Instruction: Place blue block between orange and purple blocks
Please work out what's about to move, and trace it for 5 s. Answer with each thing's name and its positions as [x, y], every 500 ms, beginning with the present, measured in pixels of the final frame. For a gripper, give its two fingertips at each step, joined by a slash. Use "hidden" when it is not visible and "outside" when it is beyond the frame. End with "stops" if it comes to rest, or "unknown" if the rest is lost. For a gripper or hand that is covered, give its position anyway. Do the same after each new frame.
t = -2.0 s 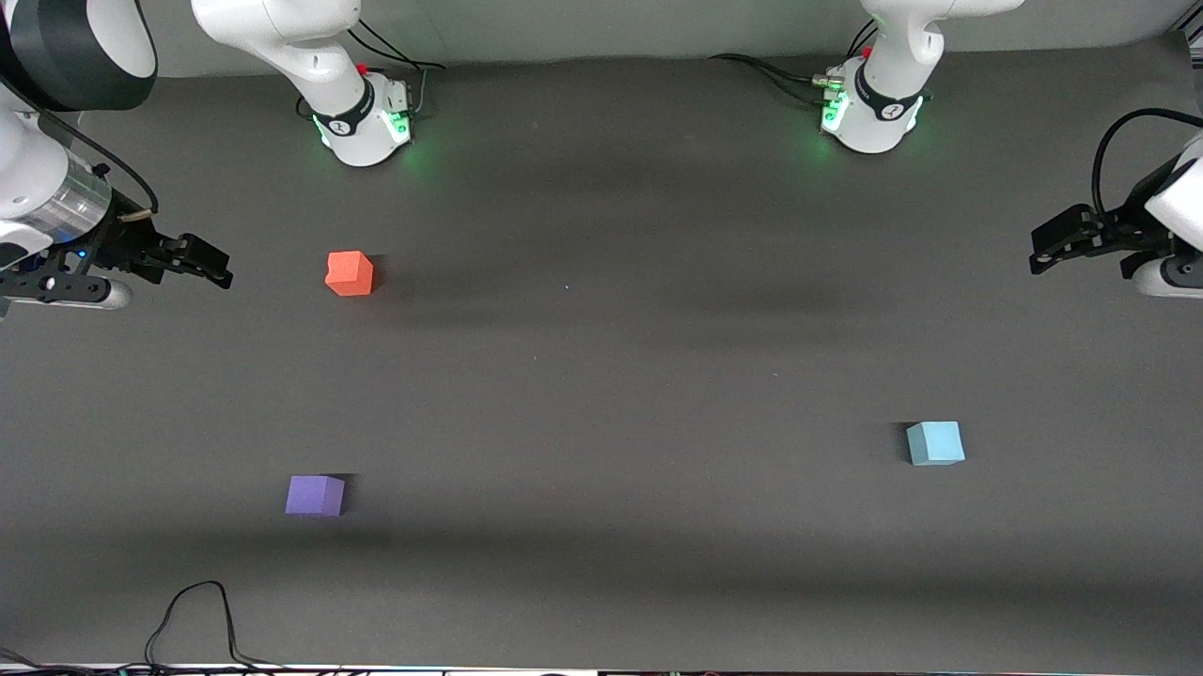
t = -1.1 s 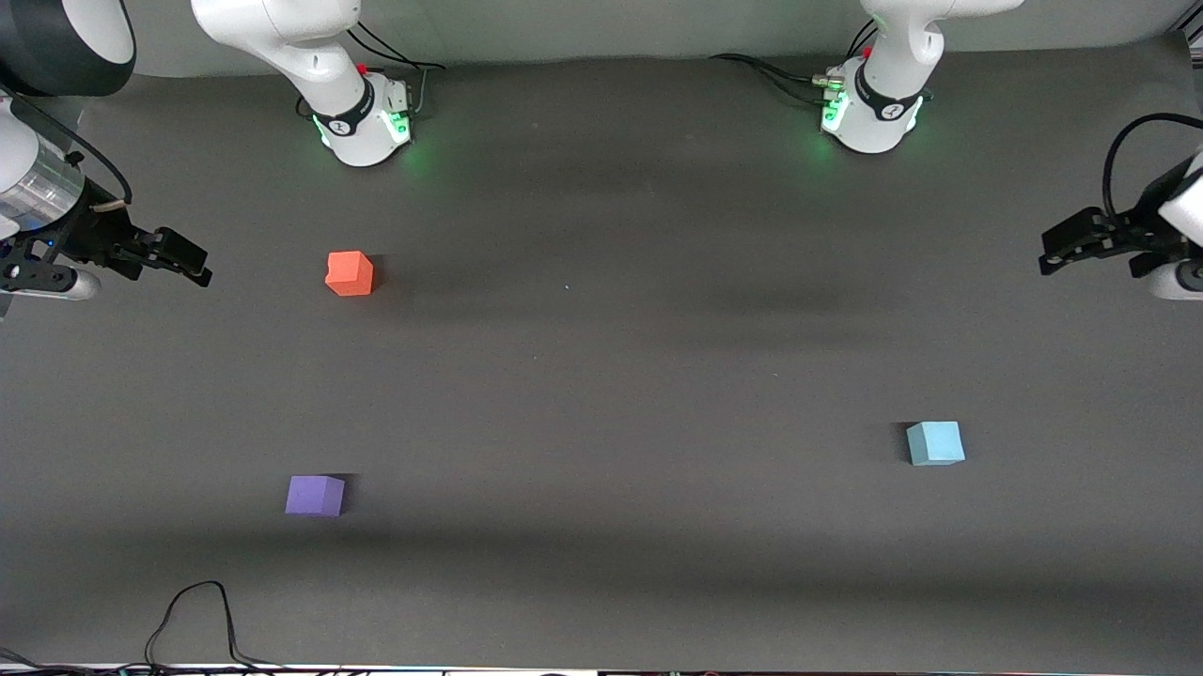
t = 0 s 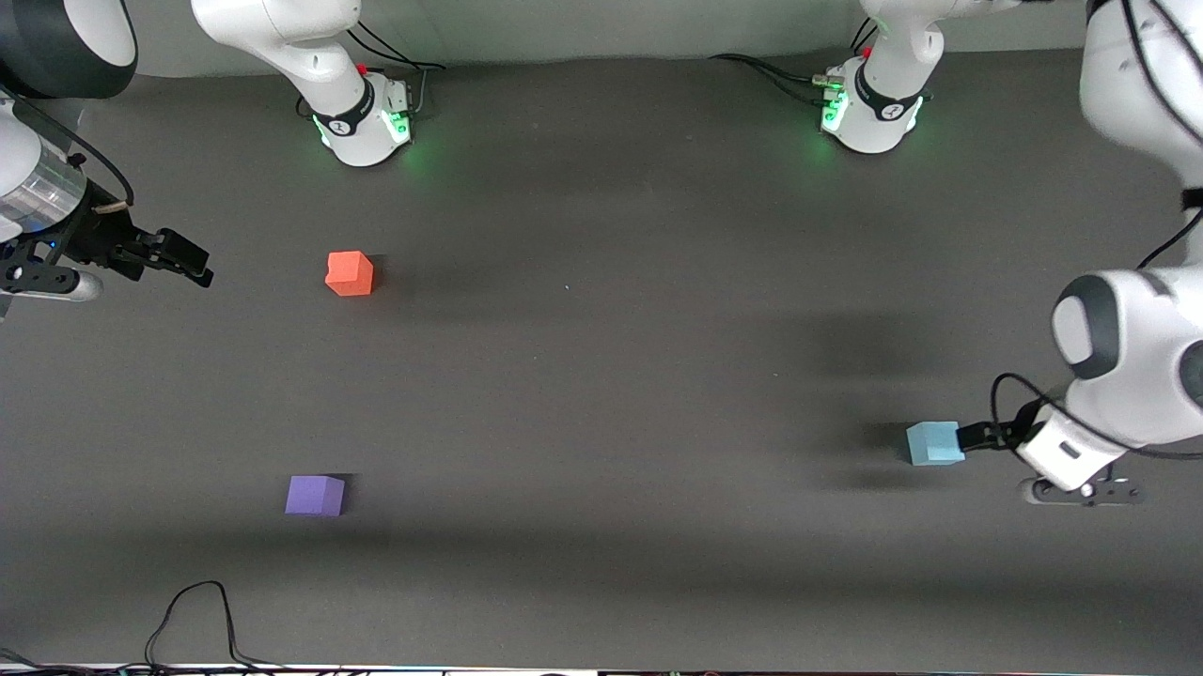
light blue block: [934, 443] [934, 443] [935, 443] [948, 449] [948, 433] [811, 388] [624, 330] [558, 329] stops
robot's left gripper: [962, 447]/[1023, 447] [919, 451]/[972, 451] [913, 442]/[962, 442] [923, 446]/[954, 445] [976, 431]/[1014, 431] [783, 393]/[821, 388] [575, 320]/[609, 317] [542, 331]/[571, 331] [540, 336]/[574, 336] [532, 341]/[583, 338] [665, 389]/[728, 379]
robot's right gripper: [144, 274]/[207, 281] [144, 275]/[208, 281] [144, 275]/[208, 281] [144, 275]/[207, 281] [143, 274]/[207, 281] [140, 274]/[203, 281] [139, 274]/[202, 281] [139, 275]/[202, 281] [140, 275]/[203, 281] [169, 283]/[233, 286] [266, 313]/[330, 310]

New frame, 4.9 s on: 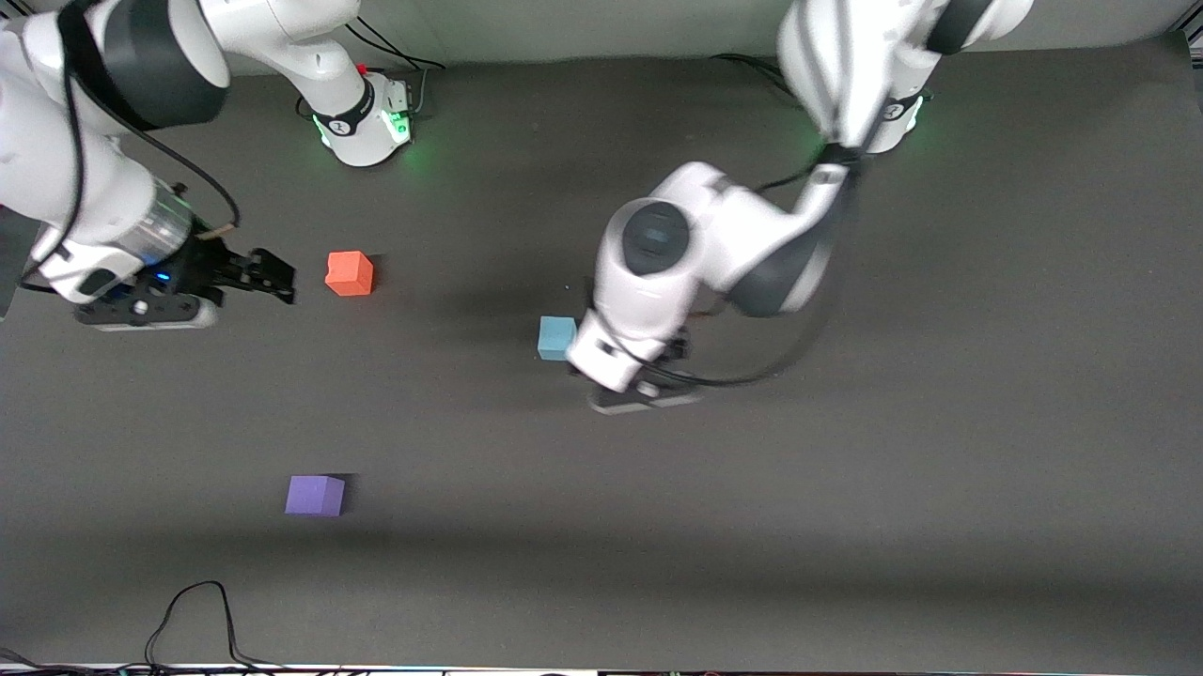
light blue block: [558, 338] [558, 338] [558, 338] [558, 338] [558, 338] [554, 342] [453, 349] [327, 373] [340, 381] stops
robot's left gripper: [594, 375]/[655, 366] [864, 389]/[932, 382] [992, 338]/[1069, 335] [1045, 291]/[1128, 290] [1049, 272]/[1134, 271] [1043, 265]/[1128, 265] [1040, 257]/[1124, 258] stops
robot's right gripper: [225, 300]/[290, 298] [397, 341]/[460, 342] [494, 355]/[548, 362] [517, 346]/[566, 351] [530, 332]/[576, 337] [538, 337]/[565, 339] [461, 342]/[487, 343] [299, 373]/[325, 373] [324, 381]/[348, 380] [311, 381]/[357, 379] [262, 376]/[316, 377]

